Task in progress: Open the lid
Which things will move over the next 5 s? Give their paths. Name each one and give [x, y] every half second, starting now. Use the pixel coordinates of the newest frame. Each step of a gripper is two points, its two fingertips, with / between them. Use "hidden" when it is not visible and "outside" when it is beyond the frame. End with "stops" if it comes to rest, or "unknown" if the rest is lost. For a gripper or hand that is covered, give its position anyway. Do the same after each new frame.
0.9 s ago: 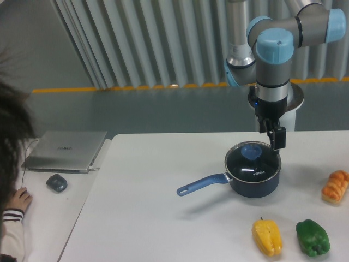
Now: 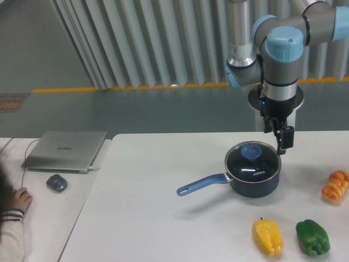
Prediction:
black robot gripper: [283, 153]/[269, 133] [276, 153]/[264, 134] [269, 152]/[259, 134] [256, 156]/[250, 138] [246, 159]/[245, 141] [245, 161]/[245, 142] [247, 162]/[246, 144] [248, 163]/[248, 145] [250, 164]/[250, 148] [251, 163]/[251, 151] [251, 161]/[251, 152]

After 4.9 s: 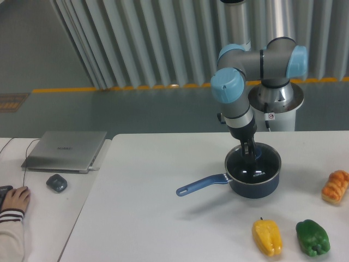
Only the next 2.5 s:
glass pot lid with blue knob: [253, 163] [252, 162] [251, 161] [252, 160] [255, 156] [256, 155]
black robot gripper: [251, 162]/[251, 152] [250, 160]/[250, 151] [250, 159]/[249, 150] [255, 156]/[250, 147] [261, 152]/[254, 144] [262, 151]/[255, 143]

